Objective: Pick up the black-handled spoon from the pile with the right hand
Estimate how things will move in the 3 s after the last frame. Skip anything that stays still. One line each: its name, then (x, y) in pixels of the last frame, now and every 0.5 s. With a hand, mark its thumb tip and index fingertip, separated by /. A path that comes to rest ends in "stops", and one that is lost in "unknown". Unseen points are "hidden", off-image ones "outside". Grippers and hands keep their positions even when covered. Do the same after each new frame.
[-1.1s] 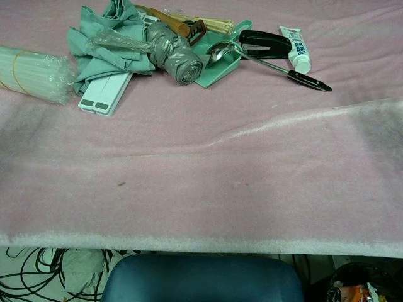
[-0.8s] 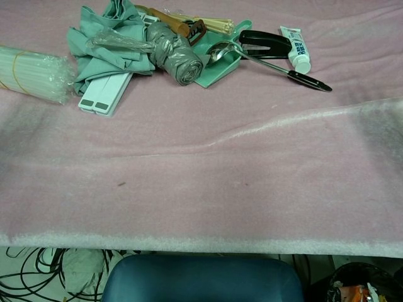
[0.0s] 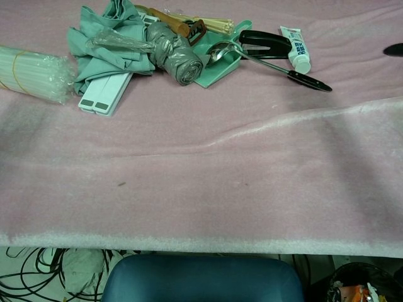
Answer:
black-handled metal spoon: (268, 65) (268, 65) (268, 65) (268, 65) (267, 57) (263, 4) hidden
right robot hand: (384, 51)/(402, 16) (291, 48)/(279, 4) (261, 62)/(257, 36) (269, 71)/(263, 53) (264, 68)/(259, 55) (273, 23)/(261, 14) (389, 8)/(366, 1)

